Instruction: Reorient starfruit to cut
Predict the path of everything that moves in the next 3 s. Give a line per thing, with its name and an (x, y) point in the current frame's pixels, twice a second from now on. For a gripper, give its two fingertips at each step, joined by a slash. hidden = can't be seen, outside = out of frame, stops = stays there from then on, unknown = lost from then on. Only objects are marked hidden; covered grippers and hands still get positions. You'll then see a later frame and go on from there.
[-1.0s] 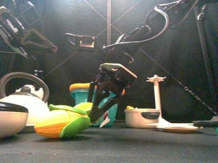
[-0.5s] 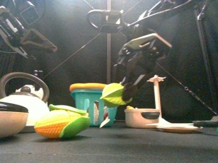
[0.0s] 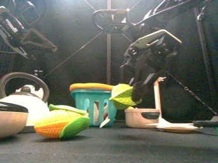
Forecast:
green toy starfruit: (125, 97) (124, 91) (130, 93) (138, 92) (146, 100) (140, 114) (133, 119)
left gripper: (56, 50)/(35, 60) (56, 51)/(34, 60) (55, 51)/(34, 60) (55, 51)/(34, 60) (55, 51)/(34, 60) (54, 51)/(33, 60) (51, 48)/(31, 59)
right gripper: (134, 101)/(125, 97) (133, 92)/(130, 94) (132, 94)/(141, 97) (133, 93)/(153, 96) (136, 100)/(161, 106) (128, 113)/(156, 126) (119, 117)/(152, 132)

